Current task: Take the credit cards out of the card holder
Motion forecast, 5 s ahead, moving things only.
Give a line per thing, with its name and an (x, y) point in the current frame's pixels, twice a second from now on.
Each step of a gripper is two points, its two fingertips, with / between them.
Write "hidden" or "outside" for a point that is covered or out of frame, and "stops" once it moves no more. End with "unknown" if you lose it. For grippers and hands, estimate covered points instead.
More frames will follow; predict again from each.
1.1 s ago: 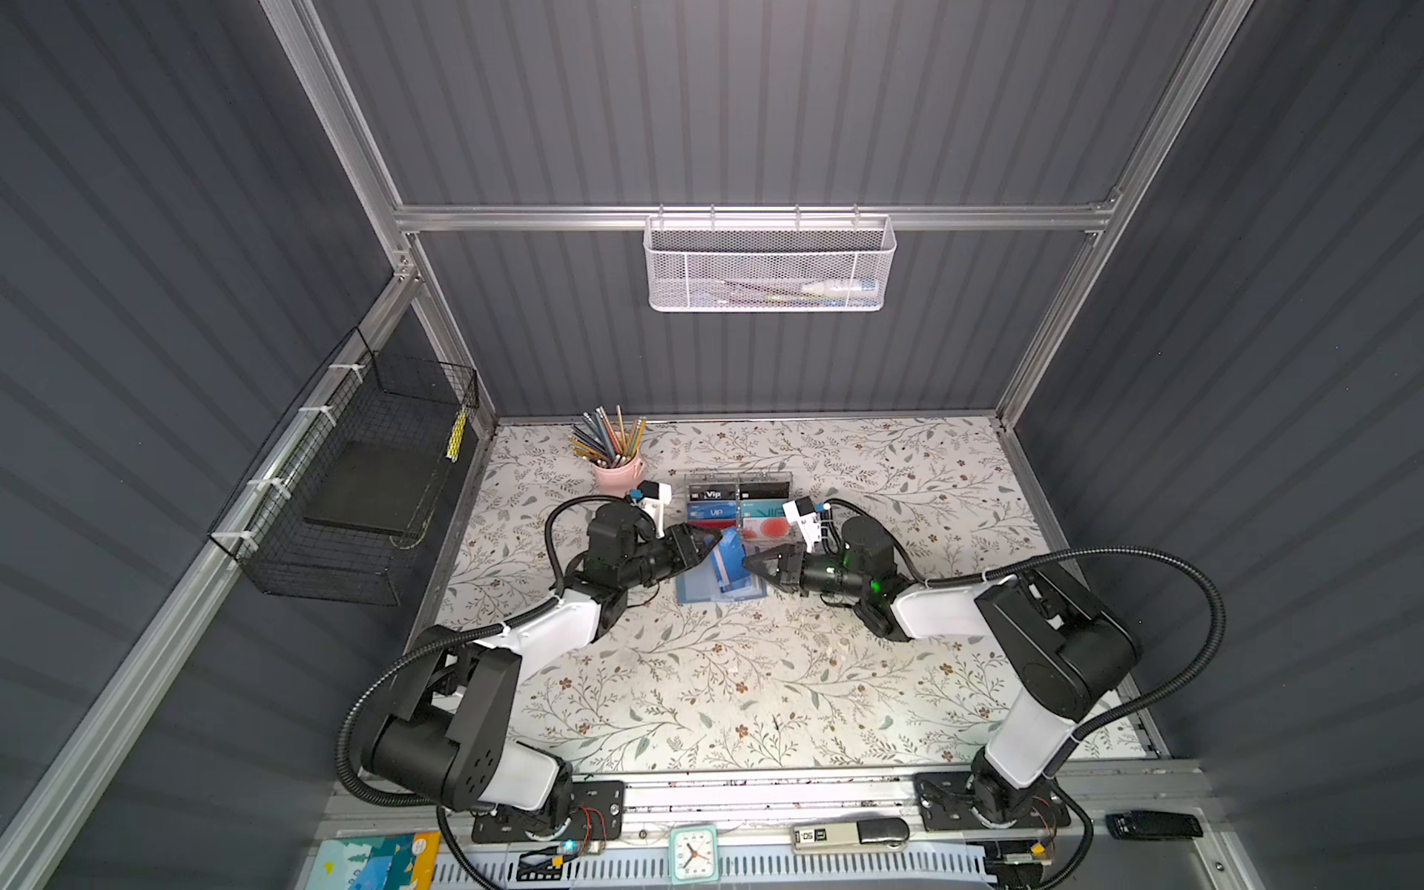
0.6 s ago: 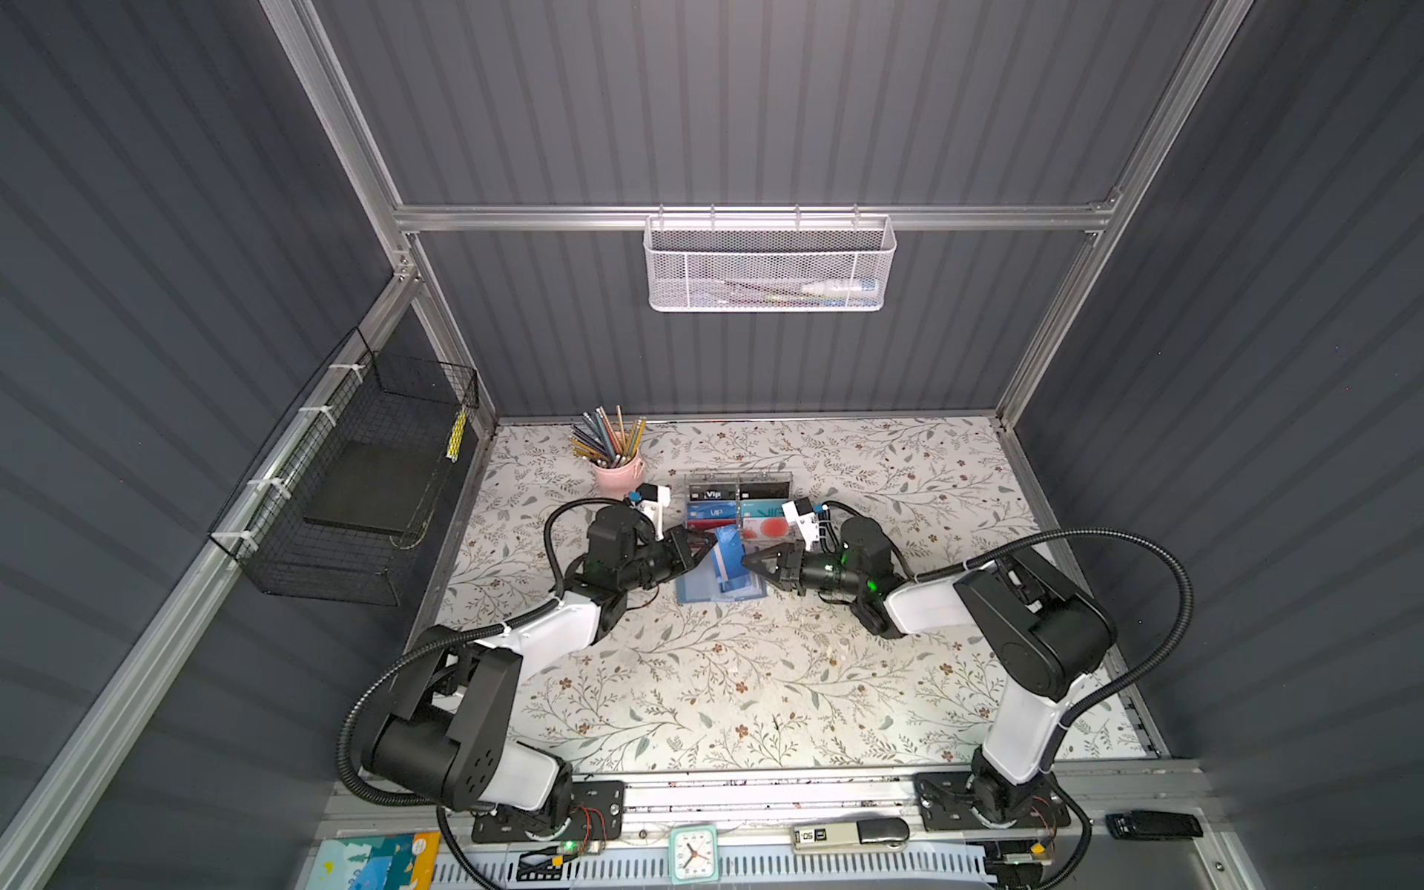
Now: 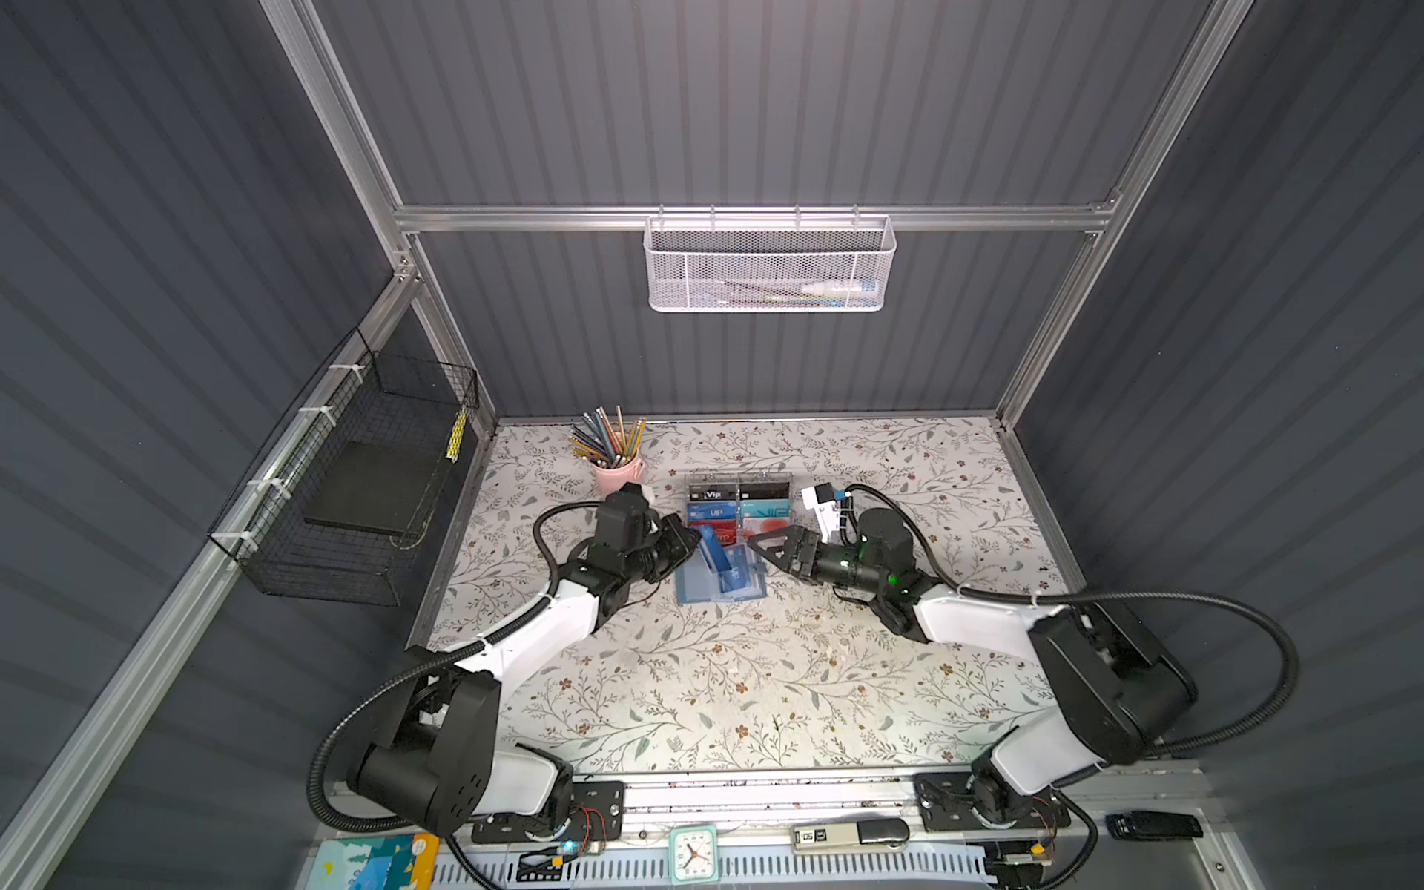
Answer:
blue credit card: (714, 547) (692, 516) (712, 521) stops
robot's left gripper: (698, 534)/(699, 534) (665, 501)/(666, 500) (684, 518)/(684, 517) (700, 504)/(700, 502) (697, 503)/(697, 502) (696, 507)/(696, 506) (699, 508)/(699, 506) (702, 509)/(702, 499) (704, 501)/(704, 490) (700, 482)/(714, 442) (584, 480)/(641, 458)
robot's right gripper: (749, 541)/(766, 553) (779, 555)/(813, 555) (786, 566)/(827, 557) (788, 563)/(830, 553) (790, 563)/(831, 553) (789, 565)/(829, 555) (787, 564)/(828, 554) (785, 566)/(824, 555) (784, 566)/(823, 554) (787, 568)/(826, 557) (872, 534)/(934, 537)

